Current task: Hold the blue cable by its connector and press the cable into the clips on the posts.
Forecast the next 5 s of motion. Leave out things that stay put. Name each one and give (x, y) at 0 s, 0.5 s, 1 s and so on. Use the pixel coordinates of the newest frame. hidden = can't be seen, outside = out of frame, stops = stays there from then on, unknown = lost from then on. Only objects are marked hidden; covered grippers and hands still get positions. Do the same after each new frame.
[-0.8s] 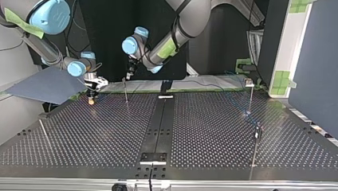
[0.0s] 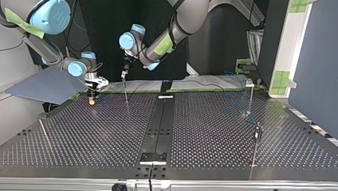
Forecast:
robot's left gripper: (125, 75) (125, 74) (127, 72) (123, 65) (129, 68) (135, 67) (139, 64) (144, 63) (151, 59) (152, 54) (157, 49)
robot's right gripper: (95, 101) (95, 101) (96, 101) (96, 101) (97, 101) (98, 101) (99, 101) (100, 101) (100, 106) (98, 105) (95, 104)

